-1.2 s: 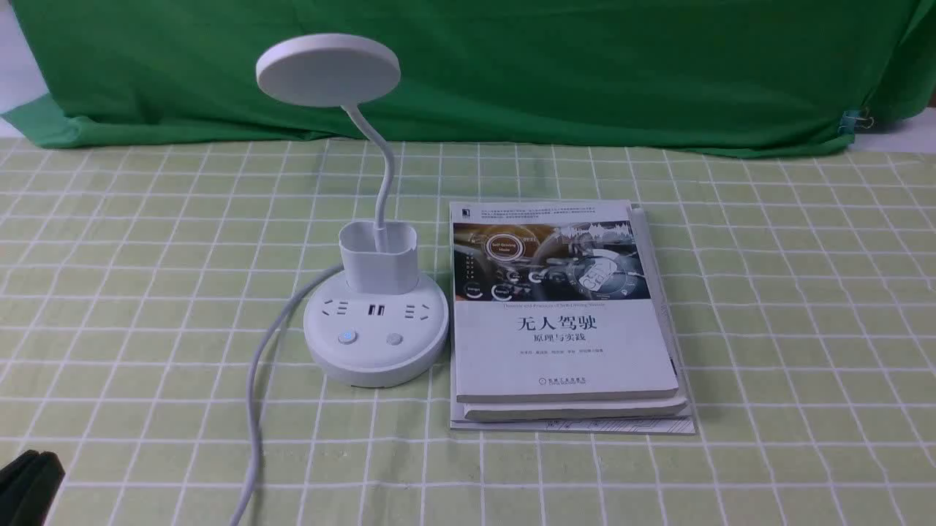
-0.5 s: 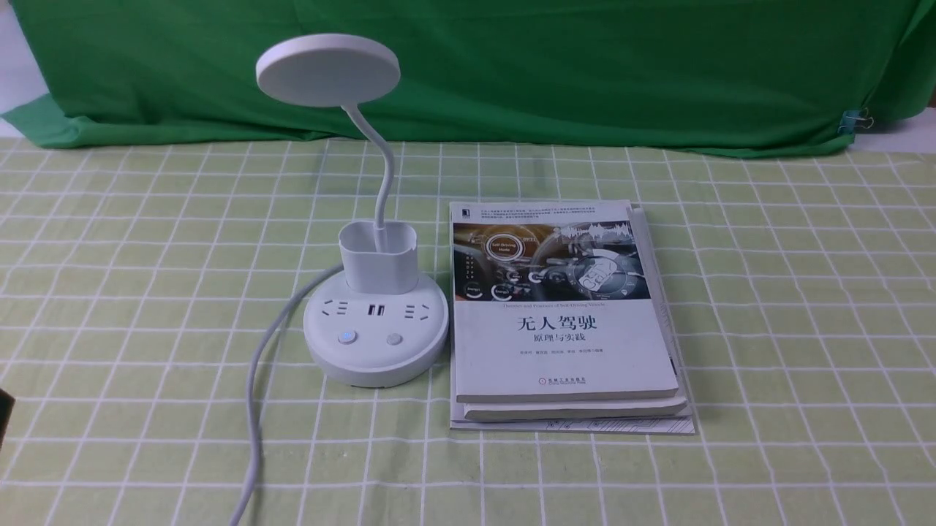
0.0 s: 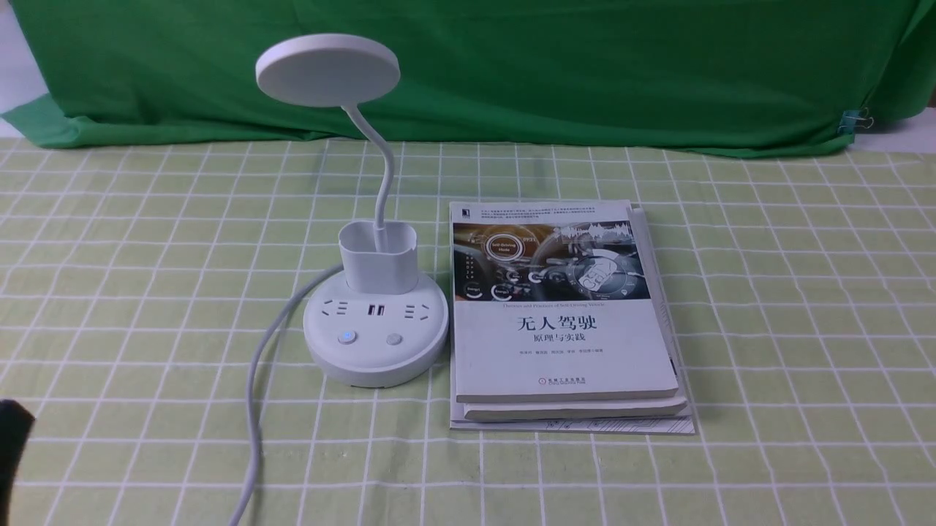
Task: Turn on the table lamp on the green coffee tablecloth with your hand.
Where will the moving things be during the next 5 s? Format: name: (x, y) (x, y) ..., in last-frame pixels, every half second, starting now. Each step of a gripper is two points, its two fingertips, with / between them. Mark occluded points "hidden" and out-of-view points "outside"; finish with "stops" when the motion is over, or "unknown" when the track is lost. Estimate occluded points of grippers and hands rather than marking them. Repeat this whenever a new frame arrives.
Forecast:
robot's left gripper: outside/(2, 419) outside (64, 240)/(68, 240) (214, 306)/(217, 306) (382, 343)/(384, 343) (394, 324)/(396, 325) (397, 331)/(399, 332) (399, 336)/(401, 336) (399, 333)/(400, 333) (399, 330)/(400, 331) (390, 289)/(392, 290)

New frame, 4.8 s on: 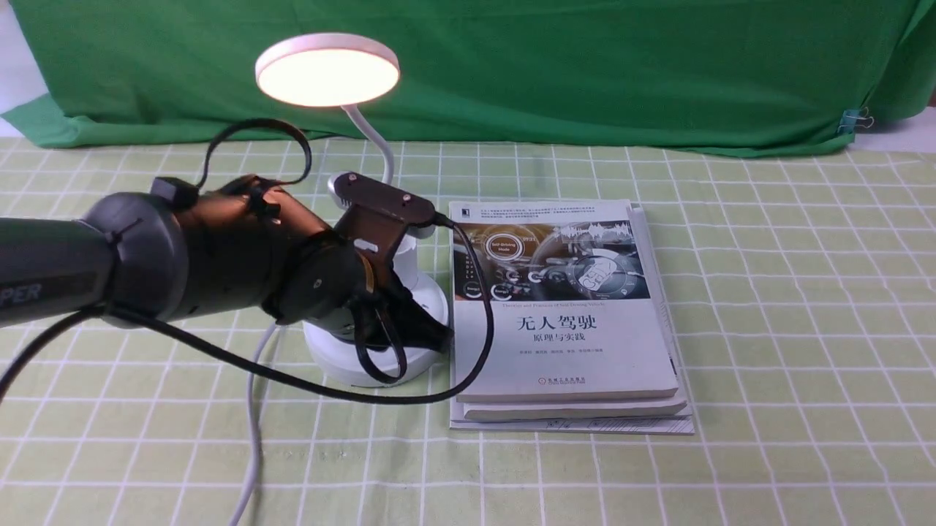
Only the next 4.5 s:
robot's left gripper: (394, 322)/(395, 323) (366, 299)/(368, 300) (190, 352)/(193, 353) outside (5, 448)/(8, 449) (40, 441)/(43, 443) outside outside outside outside/(2, 473)

